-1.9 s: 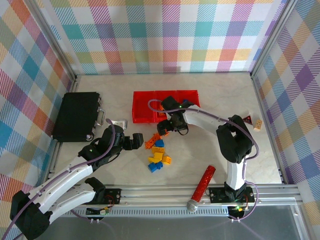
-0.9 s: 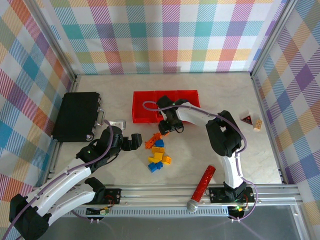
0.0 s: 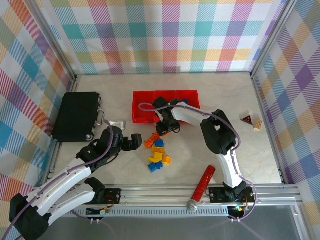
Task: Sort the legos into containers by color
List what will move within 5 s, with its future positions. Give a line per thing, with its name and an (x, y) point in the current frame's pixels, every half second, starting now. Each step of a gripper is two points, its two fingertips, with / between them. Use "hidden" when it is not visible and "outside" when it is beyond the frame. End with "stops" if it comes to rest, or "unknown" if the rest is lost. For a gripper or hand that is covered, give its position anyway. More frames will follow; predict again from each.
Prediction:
small orange lego: (165, 133) (166, 133) (166, 133) hidden hidden hidden (169, 102) hidden (169, 102) hidden hidden
robot's left gripper: (121, 137)/(138, 136) (121, 137)/(138, 136) (120, 136)/(138, 136) (121, 137)/(138, 136) (120, 136)/(137, 135) (120, 136)/(137, 135) (119, 137)/(136, 136) (123, 140)/(140, 140) (129, 139)/(147, 141) (129, 140)/(146, 142) (117, 141)/(135, 139)
robot's right gripper: (162, 134)/(170, 131) (165, 134)/(171, 131) (166, 134)/(171, 131) (163, 117)/(167, 115) (163, 104)/(168, 103) (161, 104)/(168, 102) (161, 103)/(169, 101) (169, 105)/(178, 103) (177, 121)/(186, 120) (164, 133)/(177, 131) (153, 140)/(167, 138)

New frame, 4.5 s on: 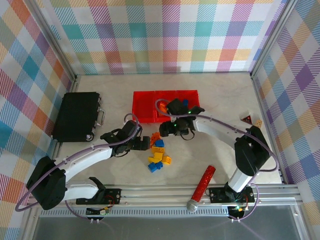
blue lego: (159, 143) (159, 143) (159, 143) (161, 144) (163, 143) hidden hidden (189, 102) (189, 103) (190, 106) (186, 108)
robot's left gripper: (128, 140)/(146, 142) (117, 141)/(135, 139) (112, 142)/(130, 139) (110, 142)/(129, 139) (110, 142)/(128, 139) (110, 143)/(129, 140) (111, 141)/(130, 138) (113, 141)/(132, 139) (118, 141)/(136, 139) (121, 140)/(139, 139) (124, 140)/(142, 140)
robot's right gripper: (164, 133)/(177, 132) (153, 141)/(167, 138) (155, 143)/(168, 141) (157, 144)/(166, 142) (163, 141)/(170, 139) (175, 114)/(183, 113) (183, 98)/(190, 98) (185, 100)/(191, 99) (186, 100)/(192, 98) (184, 101)/(194, 99) (185, 98)/(198, 96)

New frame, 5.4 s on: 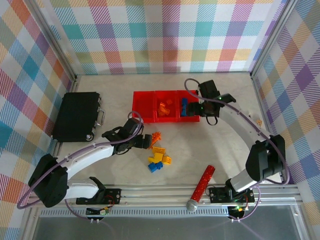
long orange lego: (153, 140) (153, 140) (153, 140) (152, 140) (156, 131) (162, 118) (168, 107) stops
robot's left gripper: (131, 136)/(148, 139) (145, 134)/(159, 140) (148, 136)/(158, 142) (149, 136)/(154, 139) (148, 126)/(153, 128) (162, 96)/(167, 97) (165, 101)/(170, 101) (160, 98)/(175, 97) (140, 93)/(160, 93) (117, 129)/(135, 129) (110, 136)/(128, 134)
robot's right gripper: (190, 112)/(204, 111) (194, 119)/(209, 119) (194, 119)/(210, 119) (195, 120)/(211, 120) (197, 120)/(214, 120) (201, 119)/(220, 120) (211, 119)/(230, 121) (208, 121)/(227, 123) (203, 121)/(221, 124) (172, 137)/(188, 135) (162, 147)/(176, 146)

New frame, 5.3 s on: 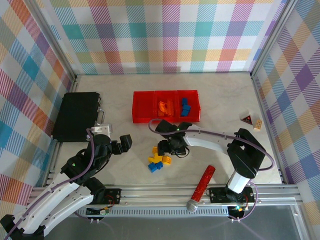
small yellow lego: (166, 160) (166, 160) (166, 160) (171, 162) (172, 163) (173, 164) hidden hidden hidden hidden hidden
robot's right gripper: (163, 153)/(176, 152) (165, 157)/(178, 156) (164, 158)/(176, 158) (169, 157)/(179, 156) (176, 153)/(187, 153) (170, 164)/(182, 161) (171, 166)/(181, 163) (170, 156)/(175, 154) (153, 109)/(159, 107) (141, 109)/(146, 107) (138, 107)/(144, 105)

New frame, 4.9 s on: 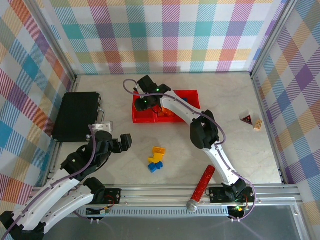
robot's left gripper: (109, 137)/(128, 135) (116, 141)/(134, 140) (129, 144)/(147, 146) (144, 141)/(161, 144) (148, 145)/(165, 150) (151, 147)/(166, 151) (152, 148)/(167, 151) (153, 149)/(165, 151) (153, 148)/(164, 150) (152, 121)/(163, 121) (139, 98)/(150, 97)
robot's right gripper: (139, 107)/(143, 105) (138, 105)/(148, 101) (154, 101)/(170, 97) (187, 107)/(205, 107) (193, 112)/(211, 111) (193, 114)/(211, 114) (192, 114)/(211, 114) (192, 114)/(211, 114) (192, 116)/(211, 116) (195, 116)/(214, 117) (197, 118)/(215, 118)

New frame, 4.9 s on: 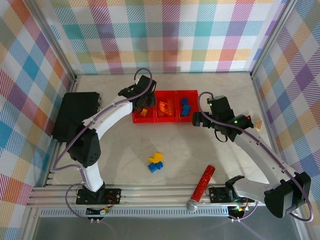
square yellow lego: (158, 157) (158, 157) (158, 157) (158, 157) (158, 157) (158, 157) hidden hidden hidden hidden (146, 109)
robot's left gripper: (140, 100)/(151, 100) (136, 98)/(146, 97) (138, 95)/(154, 93) (138, 87)/(156, 87) (140, 131)/(158, 136) (149, 148)/(162, 153) (153, 153)/(163, 156) (156, 154)/(163, 156) (152, 138)/(160, 139) (137, 97)/(145, 97) (138, 99)/(147, 99)
robot's right gripper: (197, 117)/(215, 118) (197, 120)/(216, 120) (198, 123)/(217, 123) (198, 124)/(217, 125) (194, 127)/(212, 128) (193, 128)/(210, 130) (193, 128)/(211, 130) (194, 129)/(211, 131) (194, 129)/(212, 131) (194, 129)/(212, 131) (196, 132)/(214, 133)

